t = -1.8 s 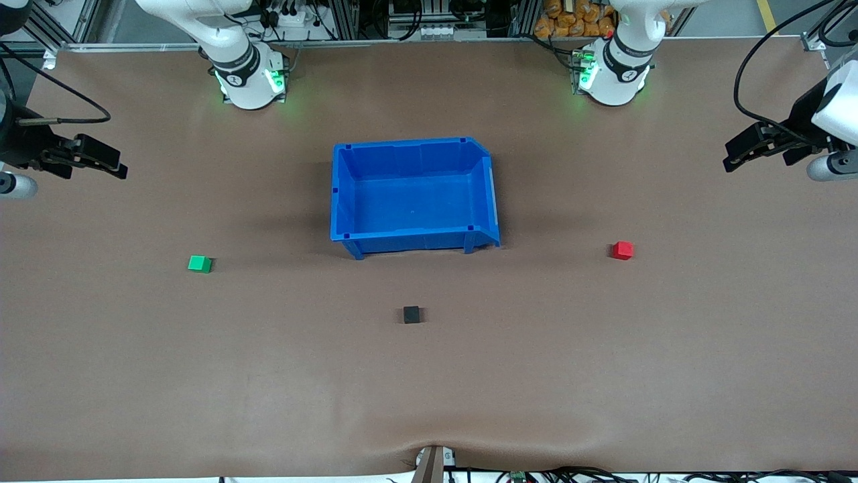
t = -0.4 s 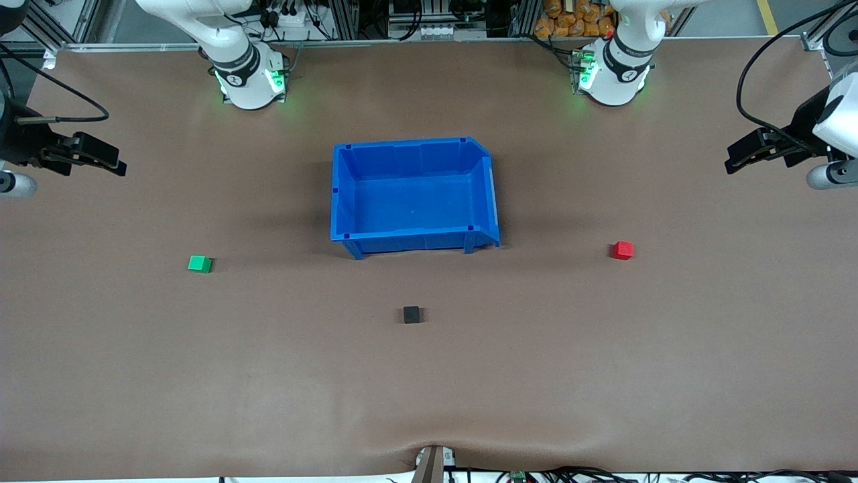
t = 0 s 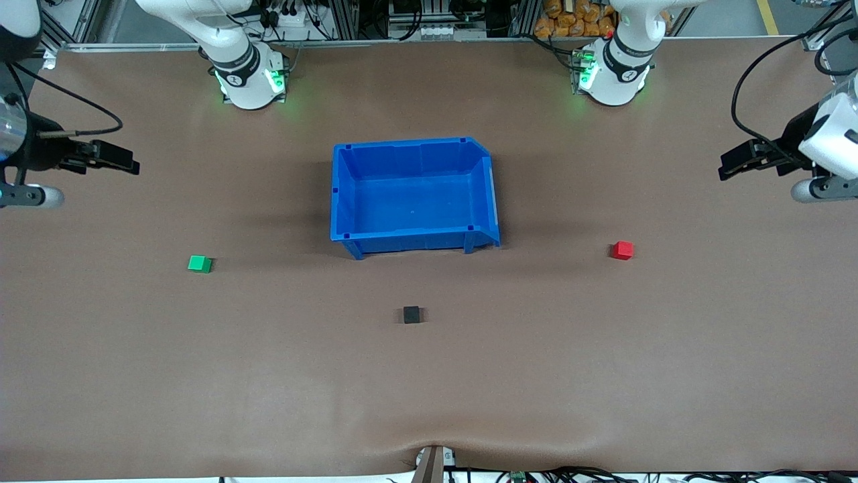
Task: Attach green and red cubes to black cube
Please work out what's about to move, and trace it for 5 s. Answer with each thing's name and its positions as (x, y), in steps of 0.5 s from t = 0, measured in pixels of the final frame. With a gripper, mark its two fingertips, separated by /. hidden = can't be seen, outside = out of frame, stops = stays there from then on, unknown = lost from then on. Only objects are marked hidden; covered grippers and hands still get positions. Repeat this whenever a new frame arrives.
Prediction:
robot's left gripper: (724, 179)/(779, 174) (716, 206)/(767, 204) (687, 234)/(732, 238) (655, 255)/(695, 261) (628, 268)/(662, 273) (616, 267)/(644, 270) (615, 257)/(642, 261) (614, 256)/(640, 259) stops
robot's right gripper: (89, 170)/(138, 170) (118, 197)/(163, 197) (153, 215)/(192, 216) (168, 224)/(205, 224) (165, 235)/(201, 235) (168, 247)/(202, 248) (174, 254)/(208, 256) (179, 258)/(212, 260) (184, 261)/(215, 263) (196, 263)/(210, 263) (195, 265)/(208, 266)

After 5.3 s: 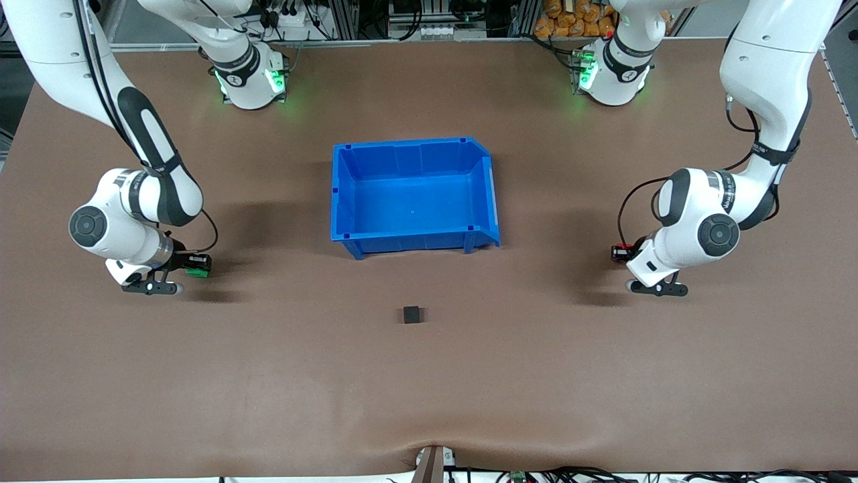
green cube: (197, 268) (192, 274) (188, 279) (203, 288) (210, 292) (212, 293) (228, 293) (242, 290) (253, 284) (263, 277) hidden
red cube: (621, 252) (604, 268) (568, 282) (544, 296) (536, 303) (524, 306) (511, 311) (496, 312) (481, 311) (465, 310) (453, 309)
robot's left gripper: (617, 259)/(632, 260) (603, 278)/(618, 275) (570, 290)/(582, 281) (548, 306)/(557, 293) (542, 311)/(548, 297) (528, 314)/(533, 300) (515, 319)/(519, 304) (498, 323)/(502, 308) (485, 323)/(487, 308) (470, 319)/(470, 304) (457, 311)/(456, 296)
robot's right gripper: (194, 267)/(207, 267) (188, 273)/(202, 273) (178, 277)/(192, 272) (198, 294)/(210, 283) (204, 300)/(212, 285) (206, 302)/(210, 286) (225, 306)/(226, 290) (232, 304)/(233, 288) (241, 293)/(244, 277) (265, 288)/(268, 272) (280, 295)/(282, 280)

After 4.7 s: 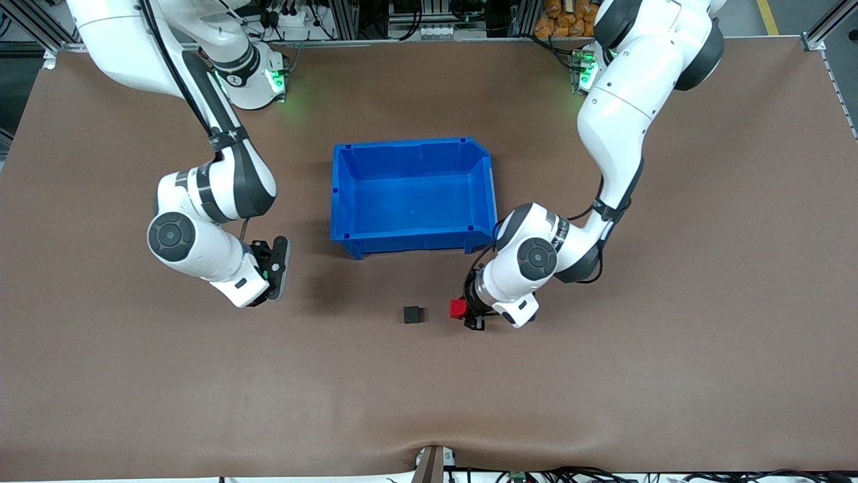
green cube: (271, 275) hidden hidden hidden (338, 295) (337, 295) (337, 295) (337, 295) (339, 295) (341, 295) hidden
red cube: (457, 309) (449, 310) (441, 311) (437, 309) (434, 308) stops
robot's left gripper: (464, 315)/(464, 300) (455, 314)/(454, 299) (447, 316)/(447, 301) (445, 316)/(444, 301) (439, 313)/(438, 298) (437, 315)/(436, 300) (435, 317)/(434, 302) (435, 317)/(434, 302) (436, 309)/(435, 294) (436, 309)/(435, 292) (436, 317)/(433, 281)
robot's right gripper: (271, 289)/(274, 273) (295, 300)/(297, 284) (322, 300)/(325, 284) (329, 302)/(332, 287) (330, 308)/(333, 293) (329, 309)/(332, 294) (328, 310)/(332, 294) (329, 310)/(332, 294) (329, 310)/(333, 295) (332, 309)/(336, 294) (350, 307)/(354, 292)

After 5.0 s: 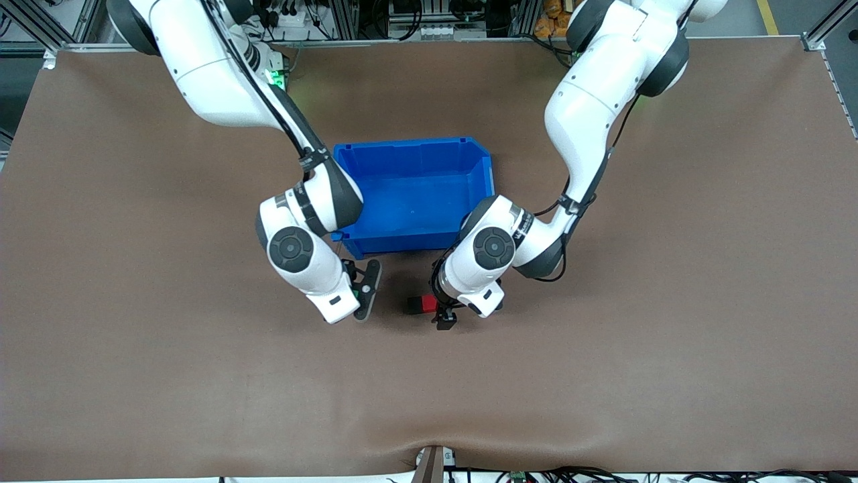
robot's left gripper: (436, 318)/(433, 282) (464, 322)/(459, 282) (514, 339)/(508, 294) (556, 350)/(546, 302) (629, 332)/(625, 281) (691, 324)/(687, 271) (726, 319)/(721, 267) (750, 318)/(743, 265) (758, 314)/(750, 261) stops
robot's right gripper: (348, 307)/(353, 292) (365, 311)/(369, 296) (377, 311)/(380, 296) (383, 308)/(386, 293) (389, 307)/(391, 293) (393, 309)/(395, 295) (394, 313)/(397, 298) (396, 312)/(398, 297) (401, 310)/(402, 296) (401, 316)/(403, 293) (399, 324)/(403, 290)

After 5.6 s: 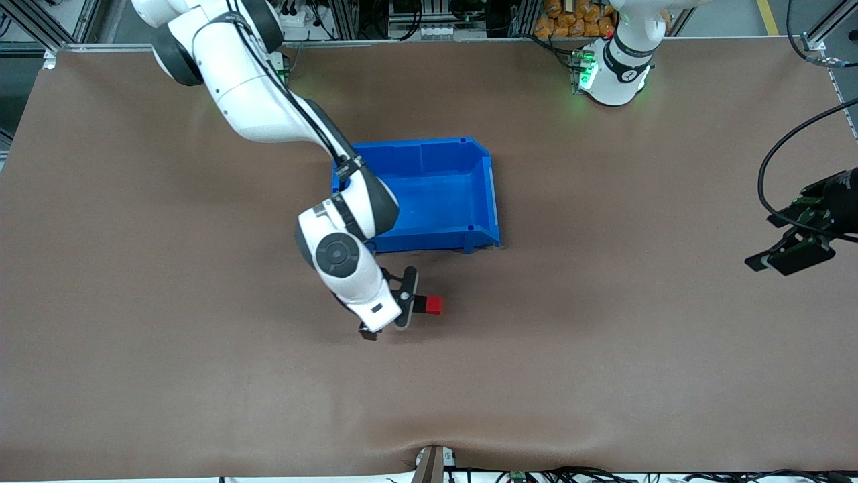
robot's left gripper: (752, 267)/(772, 226) (753, 235)/(797, 211) (745, 208)/(797, 194) (712, 179)/(765, 170) (706, 160)/(759, 151) (715, 161)/(771, 156) (728, 157)/(786, 155) stops
robot's right gripper: (379, 329)/(387, 292) (314, 346)/(335, 309) (218, 352)/(254, 317) (134, 321)/(182, 290) (59, 255)/(116, 237) (26, 178)/(82, 175) (27, 160)/(83, 159) (40, 168)/(93, 167) stops

